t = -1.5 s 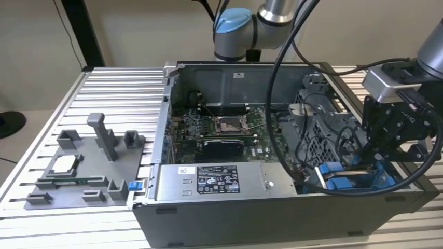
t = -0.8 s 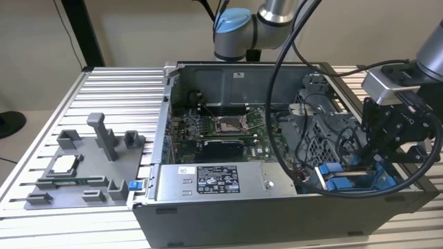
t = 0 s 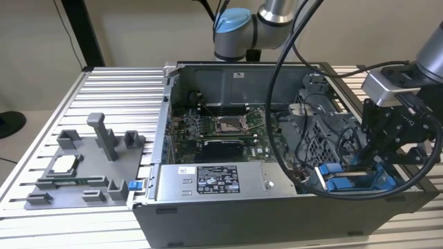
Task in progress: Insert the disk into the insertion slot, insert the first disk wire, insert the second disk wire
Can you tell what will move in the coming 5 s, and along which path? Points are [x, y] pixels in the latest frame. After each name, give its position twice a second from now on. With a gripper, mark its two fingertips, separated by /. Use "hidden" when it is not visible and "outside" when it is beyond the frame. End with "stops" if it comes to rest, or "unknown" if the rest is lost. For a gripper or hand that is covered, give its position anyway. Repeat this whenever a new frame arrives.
gripper: [366, 160]/[366, 160] [365, 161]/[365, 161] [364, 163]/[364, 163] [354, 140]/[382, 180] [357, 135]/[387, 175] [362, 127]/[394, 167] [365, 123]/[398, 164] stops

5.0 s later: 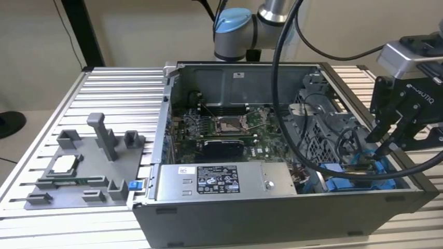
gripper: [366, 122]/[399, 163] [367, 120]/[401, 161] [368, 118]/[402, 159] [367, 116]/[400, 156] [367, 115]/[400, 154] [367, 115]/[401, 154] [366, 114]/[401, 153] stops

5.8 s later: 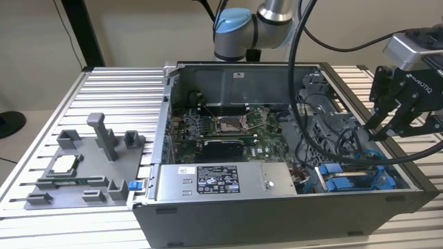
gripper: [364, 109]/[395, 148] [375, 134]/[375, 134] [375, 135]/[375, 135] [375, 135]/[375, 135] [369, 132]/[369, 132] [364, 130]/[364, 130] [358, 133]/[358, 133] [357, 137]/[357, 137] [355, 142]/[355, 142] stops

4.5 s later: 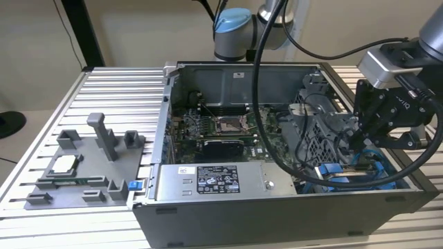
gripper: [356, 143]/[356, 143] [356, 145]/[356, 145] [357, 150]/[357, 150] [357, 153]/[357, 153] [357, 154]/[357, 154] [357, 154]/[357, 154] [357, 155]/[357, 155] [357, 156]/[357, 156] stops

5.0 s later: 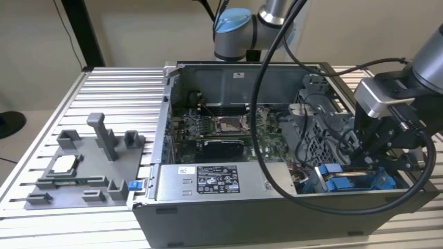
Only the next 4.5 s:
gripper: [358, 159]/[358, 159] [357, 160]/[357, 160] [357, 160]/[357, 160] [357, 160]/[357, 160] [355, 162]/[355, 162] [346, 139]/[373, 181] [351, 130]/[380, 174] [357, 121]/[389, 165] [361, 115]/[394, 159] [361, 114]/[394, 159]

